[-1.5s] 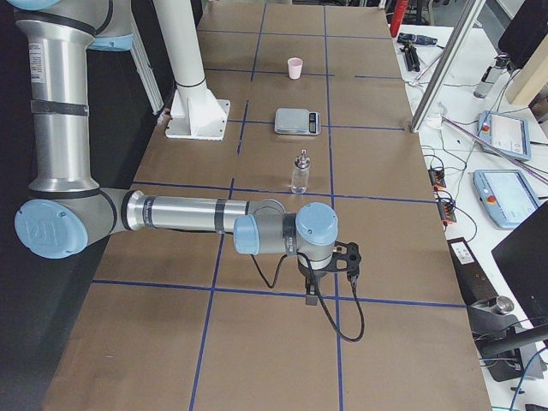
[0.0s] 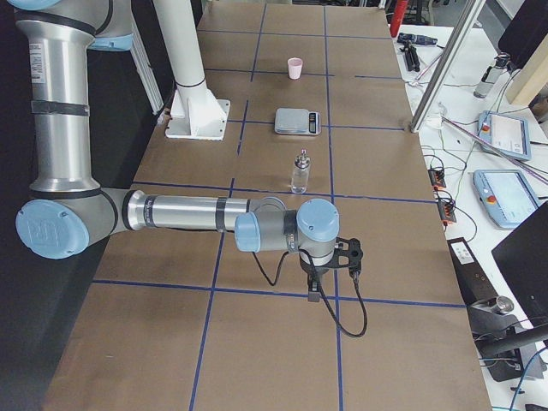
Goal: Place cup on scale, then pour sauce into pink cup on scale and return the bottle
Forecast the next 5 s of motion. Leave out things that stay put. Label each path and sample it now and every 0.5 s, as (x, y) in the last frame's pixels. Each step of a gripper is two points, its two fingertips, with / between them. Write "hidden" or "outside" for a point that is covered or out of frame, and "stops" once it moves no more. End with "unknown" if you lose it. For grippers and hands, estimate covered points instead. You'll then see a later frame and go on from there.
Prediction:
pink cup: (295, 69) (295, 69) (295, 69) (295, 69) (295, 69) (295, 69) (294, 69) (293, 69) (296, 73) (300, 81) (305, 88)
robot's left gripper: outside/(328, 8) (330, 12)/(323, 21) (318, 20)/(317, 28) (304, 35)/(306, 43) (297, 45)/(299, 54) (292, 53)/(294, 62) (291, 57)/(292, 66) (292, 63)/(292, 64) (292, 60)/(292, 60) (296, 60)/(296, 60) (302, 76)/(302, 77)

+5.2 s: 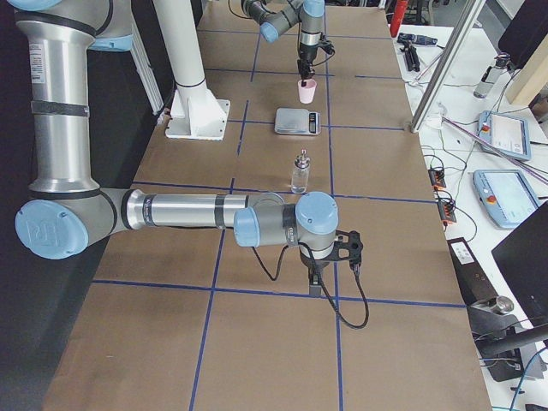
pink cup: (307, 91) (303, 101) (298, 107) (295, 109) (295, 109) (295, 109) hidden hidden hidden hidden (295, 110)
robot's left gripper: (302, 85)/(303, 85) (297, 99)/(297, 100) (294, 102)/(294, 102) (292, 103)/(292, 104) (289, 97)/(294, 104) (288, 75)/(293, 84) (296, 49)/(300, 57) (310, 21)/(312, 30) outside/(319, 8) outside outside
robot's right gripper: (315, 257)/(315, 288) (316, 256)/(316, 286) (316, 255)/(316, 286) (316, 255)/(316, 285) (317, 254)/(317, 284) (317, 248)/(319, 278) (313, 207)/(316, 234) (302, 153)/(300, 180) (289, 131)/(289, 154) (280, 120)/(280, 139) (272, 128)/(273, 147)

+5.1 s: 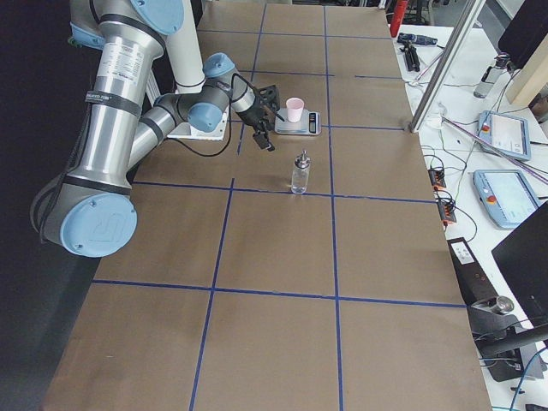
robot's right gripper: (272, 130)/(273, 149) (278, 150)/(280, 169) (281, 157)/(283, 174) (284, 169)/(286, 186) (286, 171)/(288, 187) (289, 167)/(292, 183) (295, 169)/(298, 184) (300, 169)/(302, 184) (302, 168)/(305, 183) stops

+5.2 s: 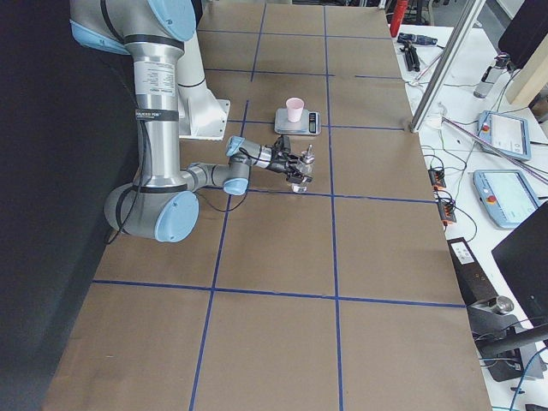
clear glass sauce bottle: (303, 171) (307, 152) (310, 133) (312, 120) (314, 110) (314, 111) (313, 112) (312, 113) (311, 115) stops
robot's right gripper: (309, 168)/(311, 181) (315, 156)/(318, 167) (317, 132)/(320, 142) (318, 118)/(321, 126) (319, 113)/(325, 117) (319, 116)/(325, 117) (320, 119)/(325, 116) (317, 116)/(321, 109) (317, 118)/(321, 109) (314, 121)/(318, 109) (313, 121)/(315, 108)

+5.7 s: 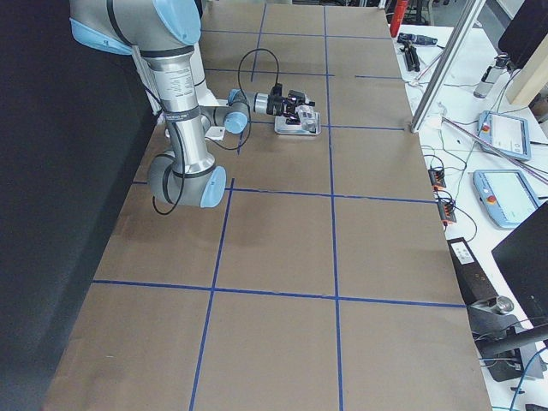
clear glass sauce bottle: (306, 116) (305, 115) (304, 115) (304, 115) (303, 114) (302, 113) (301, 113) (303, 112) (304, 111) (305, 119) (306, 134)
robot's right gripper: (313, 119)/(315, 106) (312, 118)/(315, 105) (312, 118)/(314, 105) (311, 117)/(313, 105) (310, 116)/(312, 104) (308, 115)/(311, 104) (307, 113)/(310, 104) (307, 106)/(310, 100) (309, 109)/(311, 111) (313, 120)/(315, 126) (313, 138)/(313, 146)

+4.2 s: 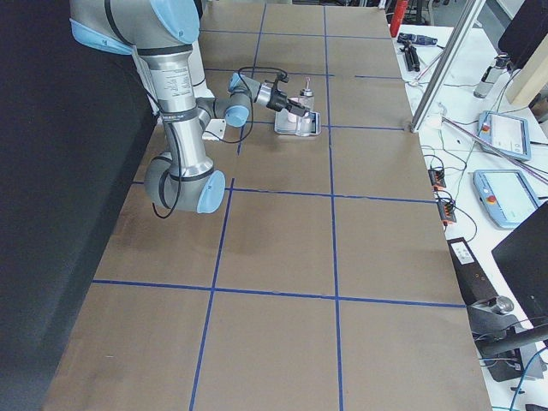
clear glass sauce bottle: (305, 110) (305, 126) (306, 141) (306, 153) (306, 164) (306, 173) (305, 175) stops
robot's right gripper: (312, 114)/(314, 118) (313, 126)/(314, 134) (313, 144)/(312, 154) (316, 157)/(315, 169) (316, 167)/(315, 179) (315, 171)/(314, 182) (314, 174)/(312, 186) (313, 174)/(312, 185) (313, 172)/(311, 186) (311, 170)/(310, 186) (304, 169)/(303, 185)

